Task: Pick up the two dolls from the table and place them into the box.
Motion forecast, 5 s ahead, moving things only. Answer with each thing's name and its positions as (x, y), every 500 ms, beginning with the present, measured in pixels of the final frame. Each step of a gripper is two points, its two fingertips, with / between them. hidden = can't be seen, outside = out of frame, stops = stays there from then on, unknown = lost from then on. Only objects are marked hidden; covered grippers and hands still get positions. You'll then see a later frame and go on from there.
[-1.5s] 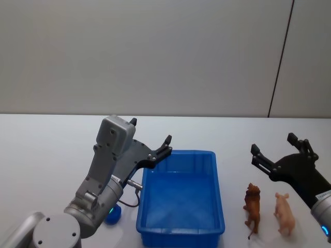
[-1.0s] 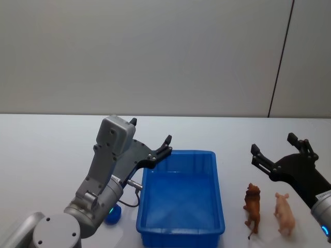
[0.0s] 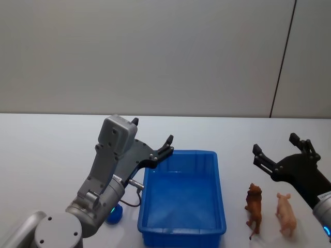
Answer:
pink toy pig: (285, 214) (285, 214) (285, 214) (285, 214) (285, 212) (284, 205) (283, 198) (278, 184) (252, 171) (213, 188) (188, 218)
robot's right gripper: (253, 149)/(287, 138) (260, 156)/(293, 146) (269, 176)/(303, 169) (271, 197)/(304, 190) (271, 214)/(304, 207) (271, 218)/(296, 213) (273, 214)/(285, 211) (269, 188)/(282, 185) (244, 174)/(256, 170) (203, 185)/(214, 179) (173, 196)/(195, 184)

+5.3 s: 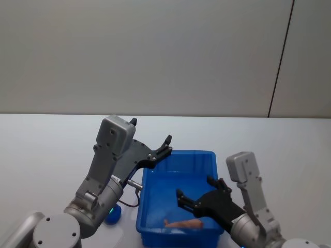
brown toy lion: hidden (253, 208) (253, 208) (253, 208) (253, 208) (252, 202) (250, 192) (239, 174) (212, 186) (185, 197) (174, 202)
robot's right gripper: (177, 195)/(206, 181) (208, 188)/(239, 177) (236, 192)/(270, 183) (240, 202)/(274, 194) (235, 212)/(266, 205) (239, 213)/(256, 210) (245, 200)/(256, 198) (233, 177)/(244, 174) (202, 170)/(214, 165) (171, 173)/(195, 159) (184, 167)/(215, 152)

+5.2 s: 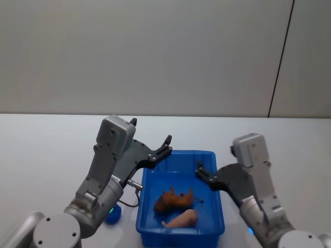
blue rounded toy: (112, 212) (112, 212) (112, 212) (112, 212) (112, 212) (112, 212) (112, 212) (112, 212) (111, 209) (115, 193) (123, 188)
robot's left gripper: (134, 120)/(167, 136) (134, 120)/(167, 136) (132, 122)/(165, 137) (116, 134)/(149, 145) (101, 156)/(133, 165) (92, 178)/(124, 185) (90, 190)/(121, 195) (93, 197)/(120, 200) (101, 200)/(114, 202) (105, 193)/(112, 194) (117, 164)/(122, 165)
robot's right gripper: (198, 164)/(230, 151) (234, 171)/(268, 161) (249, 176)/(284, 168) (253, 177)/(289, 170) stops

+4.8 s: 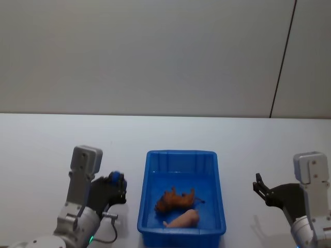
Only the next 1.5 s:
blue rounded toy: (117, 183) (131, 196) (144, 208) (152, 216)
robot's left gripper: (111, 175)/(117, 176) (130, 154)/(134, 156) (152, 149)/(163, 155) (164, 149)/(188, 164)

